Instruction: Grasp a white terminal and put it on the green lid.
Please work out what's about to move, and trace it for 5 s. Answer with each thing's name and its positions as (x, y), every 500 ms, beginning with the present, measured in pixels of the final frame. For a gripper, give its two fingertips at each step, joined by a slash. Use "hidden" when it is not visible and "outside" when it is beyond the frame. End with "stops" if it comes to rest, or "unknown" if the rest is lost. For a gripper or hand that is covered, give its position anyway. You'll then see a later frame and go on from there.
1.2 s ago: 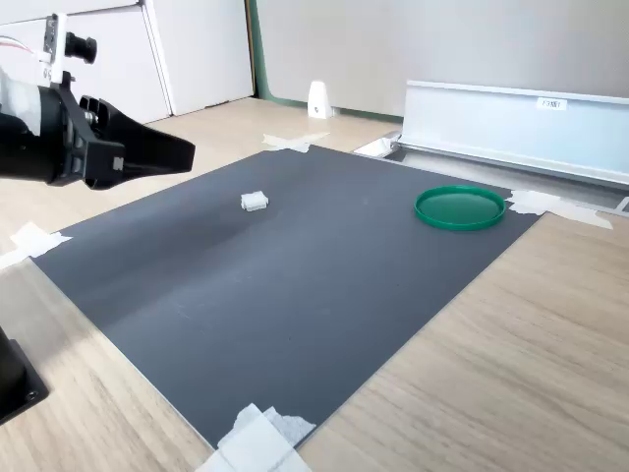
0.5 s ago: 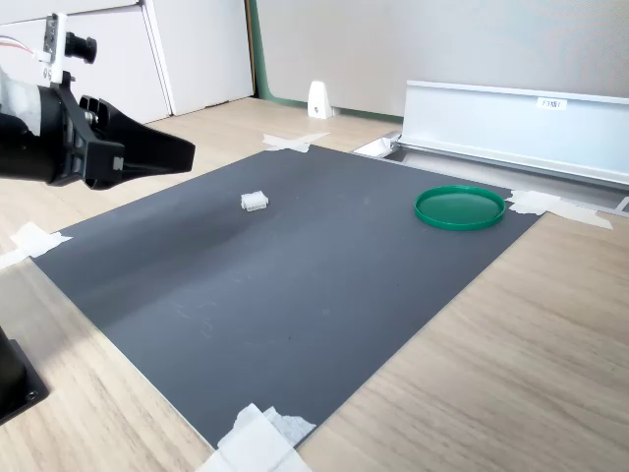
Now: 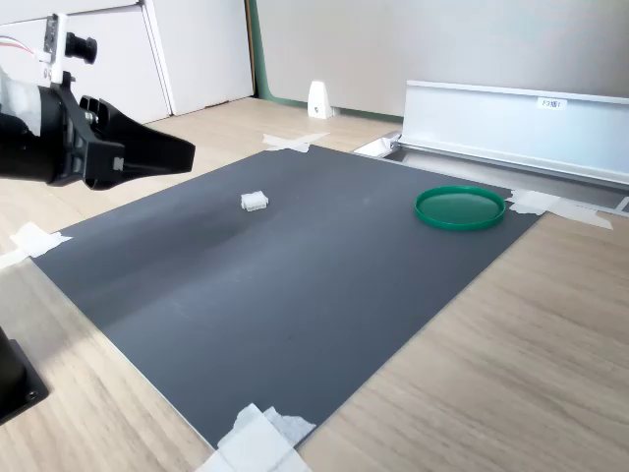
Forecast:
white terminal: (255, 201) (255, 201) (255, 201) (255, 201) (255, 201) (255, 201) (255, 201) (258, 202) (258, 202) (252, 202) (338, 194)
black robot gripper: (190, 155)/(194, 159) (189, 156)/(196, 156) (217, 145)/(229, 146) (251, 148)/(279, 153) (225, 161)/(276, 173) (222, 187)/(270, 199) (233, 199)/(279, 209) (238, 205)/(280, 213) (240, 202)/(275, 210) (237, 202)/(268, 209) (321, 194)/(356, 202)

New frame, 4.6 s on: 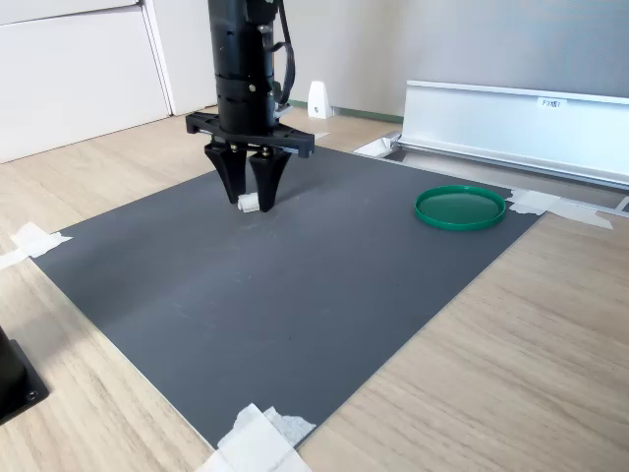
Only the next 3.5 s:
white terminal: (251, 203) (360, 192) (452, 186) (458, 199) (459, 204) stops
black robot gripper: (236, 202)/(266, 209) (342, 192)/(378, 201) (431, 188)/(470, 197) (435, 194)/(479, 206) (447, 161)/(477, 168) (391, 86)/(404, 85) (293, 78)/(301, 77) (203, 122)/(208, 125)

